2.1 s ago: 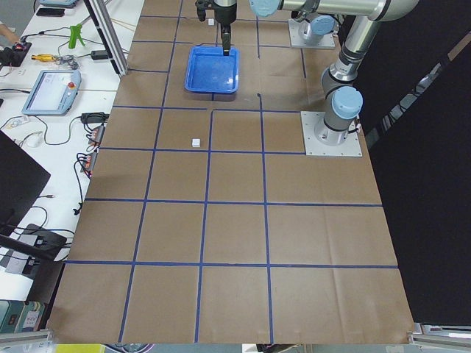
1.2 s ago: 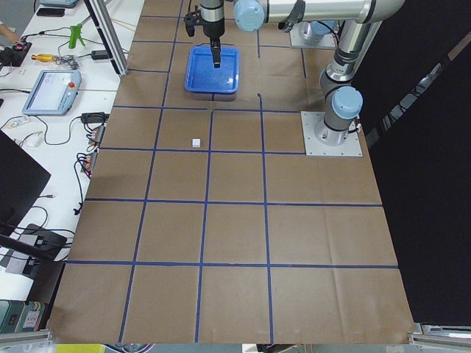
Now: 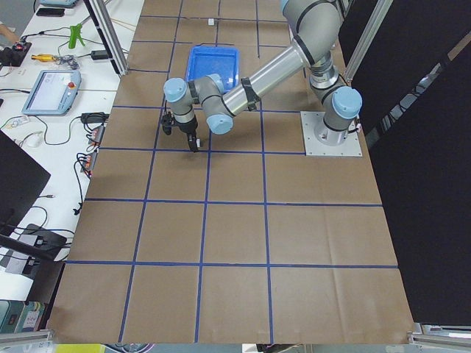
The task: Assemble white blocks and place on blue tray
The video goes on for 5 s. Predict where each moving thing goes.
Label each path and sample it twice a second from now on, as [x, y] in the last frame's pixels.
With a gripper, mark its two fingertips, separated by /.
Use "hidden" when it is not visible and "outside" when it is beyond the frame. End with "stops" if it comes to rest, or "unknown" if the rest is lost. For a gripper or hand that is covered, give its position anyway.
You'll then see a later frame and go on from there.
small white block: [196, 143] [196, 143] [196, 143] [200, 126] [206, 99] [211, 82] [216, 74] stops
robot's left gripper: [196, 151]/[195, 135] [197, 151]/[195, 136] [198, 149]/[197, 142] [194, 136]/[194, 129] [201, 102]/[205, 97] [215, 79]/[221, 76] [219, 70]/[225, 70] [214, 74]/[220, 74] [213, 74]/[219, 75] [209, 71]/[224, 73] [211, 57]/[229, 57]
robot's right gripper: outside outside outside outside outside [219, 10]/[204, 9] [220, 19]/[206, 18] [220, 21]/[206, 20] [217, 23]/[206, 22] [215, 23]/[208, 23] [213, 22]/[207, 21]

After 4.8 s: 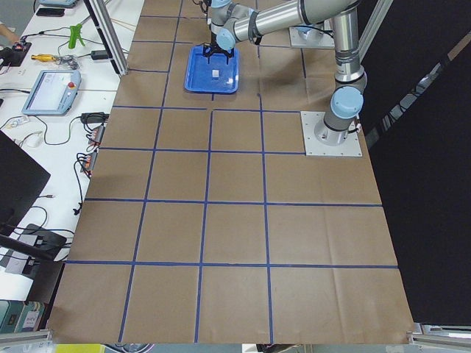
small white block: hidden [207, 18] [203, 20] [202, 26] [206, 41] [210, 56] [212, 61] [213, 65] [215, 68] stops
robot's left gripper: [210, 64]/[226, 65] [217, 47]/[234, 44] [224, 46]/[236, 37] [230, 48]/[236, 36] [231, 50]/[235, 37] [231, 49]/[234, 36] [231, 49]/[234, 36] [228, 46]/[231, 33] stops
robot's right gripper: [214, 23]/[208, 22] [209, 15]/[204, 15] [206, 15]/[200, 14] [205, 28]/[199, 27] [207, 45]/[201, 44] [214, 59]/[208, 57] [216, 65]/[210, 63] [218, 69]/[212, 68] stops

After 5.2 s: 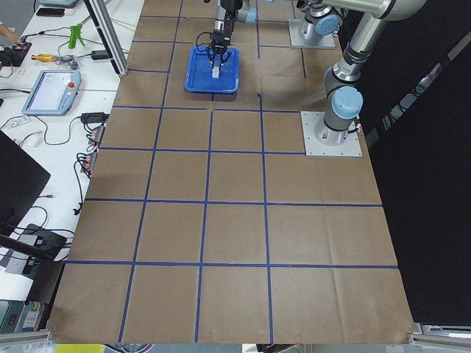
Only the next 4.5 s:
robot's right gripper: [219, 71]/[213, 70] [220, 71]/[213, 70] [221, 71]/[212, 69] [225, 62]/[209, 59] [222, 34]/[207, 31] [217, 11]/[207, 4] outside outside outside outside

